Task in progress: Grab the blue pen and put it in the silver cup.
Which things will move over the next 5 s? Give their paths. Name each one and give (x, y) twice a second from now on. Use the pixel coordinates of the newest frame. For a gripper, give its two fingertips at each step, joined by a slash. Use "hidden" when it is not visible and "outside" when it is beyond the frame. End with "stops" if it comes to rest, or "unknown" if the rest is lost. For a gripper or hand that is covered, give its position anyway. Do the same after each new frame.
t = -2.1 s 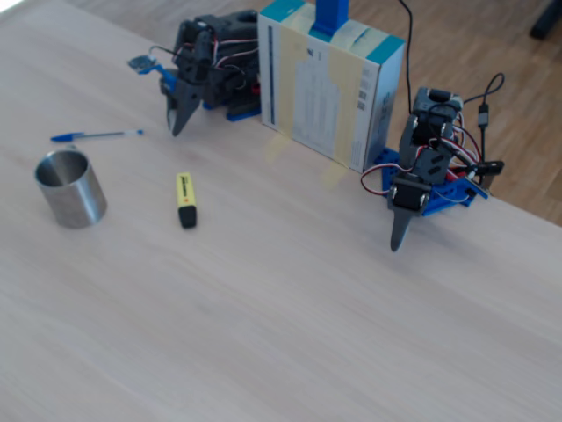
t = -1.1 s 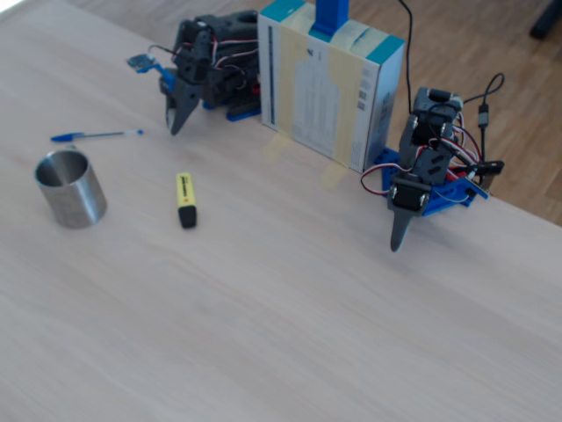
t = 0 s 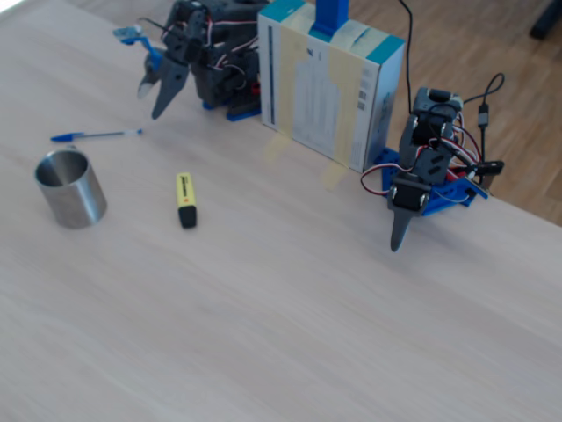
gripper: (143, 122)/(149, 117) (113, 111)/(123, 108) (84, 103)/(98, 100) (70, 122)/(85, 118) (62, 134)/(78, 129) (65, 136)/(82, 130) (71, 148)/(89, 140) (78, 154)/(95, 145) (92, 156)/(109, 146) (92, 156)/(109, 146) (90, 155)/(100, 149)

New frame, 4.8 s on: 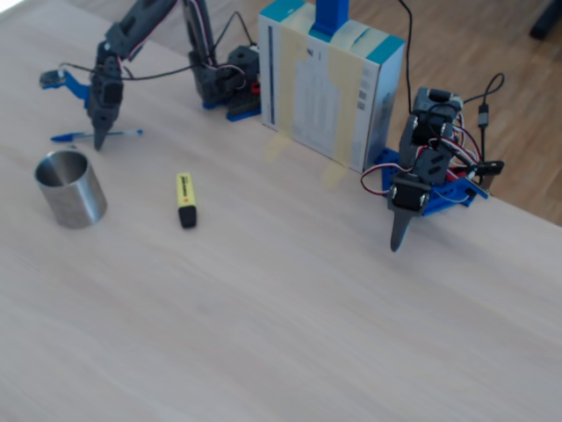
blue pen: (97, 135) (96, 141) (96, 145) (99, 145) (105, 144) (88, 136) (73, 127) (63, 119) (58, 104) (62, 84) (64, 77)
gripper: (92, 156)/(108, 146) (90, 154)/(96, 151) (91, 154)/(93, 153) (92, 154)/(93, 153) (92, 152)/(94, 152) (79, 143)/(80, 142) (65, 133)/(66, 133) (51, 120)/(51, 120) (50, 106)/(50, 107) (56, 78)/(56, 79) (61, 67)/(60, 68)

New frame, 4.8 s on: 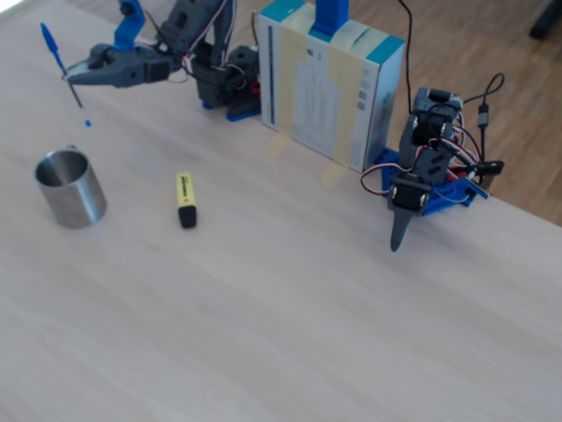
blue pen: (66, 75) (61, 81) (52, 92) (37, 112) (31, 130) (33, 139) (38, 146) (43, 153) (43, 153) (51, 183) (54, 185)
gripper: (61, 73)/(59, 74) (59, 74)/(58, 75) (47, 92)/(46, 93) (29, 110)/(28, 110) (23, 135)/(22, 136) (24, 139)/(23, 140) (33, 147)/(32, 148) (37, 156)/(37, 156) (37, 155)/(36, 156) (35, 156)/(31, 159) (44, 168)/(38, 171)

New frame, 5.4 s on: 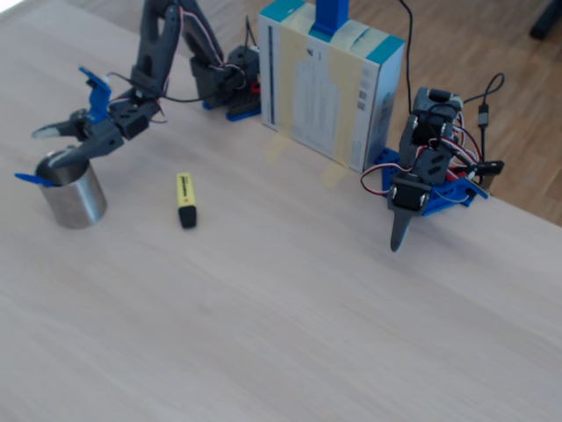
gripper: (45, 169)/(40, 173) (60, 160)/(57, 165) (74, 137)/(70, 143) (96, 126)/(92, 134) (115, 128)/(110, 134) (131, 130)/(128, 132) (148, 141)/(148, 137) (167, 144)/(169, 135) (174, 144)/(175, 133) (174, 144)/(174, 134) (175, 145)/(173, 139)

